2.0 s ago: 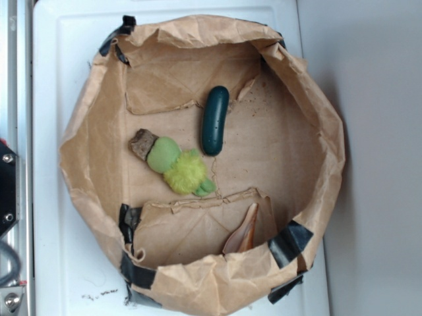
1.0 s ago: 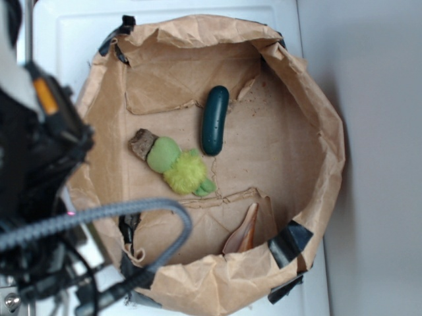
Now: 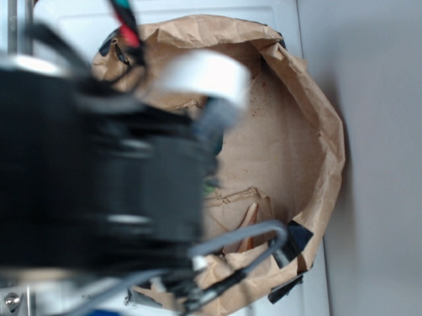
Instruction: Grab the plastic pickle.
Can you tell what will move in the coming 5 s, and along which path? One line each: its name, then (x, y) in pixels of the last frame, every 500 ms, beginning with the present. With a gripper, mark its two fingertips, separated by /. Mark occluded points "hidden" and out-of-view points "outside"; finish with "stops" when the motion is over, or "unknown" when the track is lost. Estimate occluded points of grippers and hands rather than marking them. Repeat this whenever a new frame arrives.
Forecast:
dark green plastic pickle: (214, 120) hidden (214, 120) (214, 120) (214, 120) hidden (214, 120) (214, 120) (214, 120) (216, 121) (220, 143)
black robot gripper: (175, 207)/(168, 125) (235, 177)/(214, 99) (241, 158)/(212, 82) (246, 151)/(213, 78) (234, 154)/(198, 82) (198, 140)/(156, 76) (220, 122)/(169, 67) (242, 134)/(193, 75) (252, 141)/(208, 78) (258, 137)/(205, 82) (254, 144)/(193, 96)

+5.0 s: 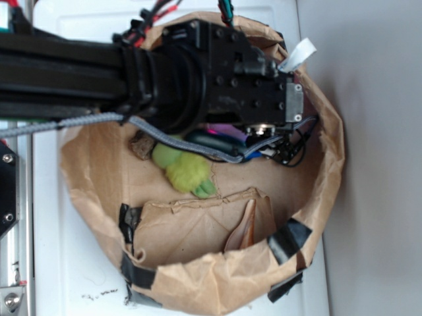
dark green plastic pickle: (220, 143) (210, 152) (200, 162) (188, 165) (180, 169) (183, 163) (185, 161) hidden hidden hidden (190, 159)
green plush toy: (183, 167) (179, 169) (176, 170) (167, 180) (159, 184) (160, 179) stops
brown rock: (143, 144) (143, 144) (143, 144) (142, 144) (134, 149) (137, 145) stops
black robot gripper: (254, 144)/(193, 96) (238, 152)/(176, 105) (222, 161)/(160, 115) (214, 166)/(151, 122) (204, 176)/(140, 134) (212, 177)/(143, 134) (212, 174)/(150, 126) (209, 175)/(171, 116) (206, 176)/(191, 105) (187, 167)/(208, 100) (177, 161)/(217, 100)

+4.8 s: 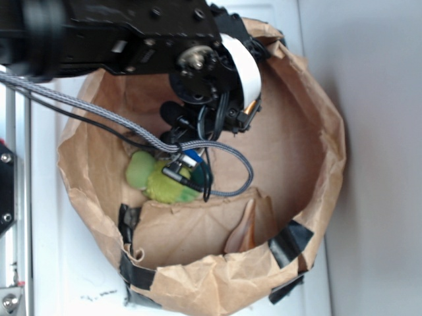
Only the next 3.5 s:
dark green plastic pickle: (190, 159) (190, 158) (189, 159) (189, 160) (193, 157) (198, 154) (203, 152) (207, 151)
green plush toy: (160, 179) (160, 181) (148, 190) (144, 192) (147, 190) (151, 189) (154, 187) (155, 186)
black robot gripper: (177, 159)/(215, 99) (177, 164)/(219, 101) (160, 172)/(209, 107) (153, 172)/(206, 106) (162, 172)/(206, 106) (172, 172)/(206, 108) (180, 172)/(208, 110) (185, 172)/(211, 114)

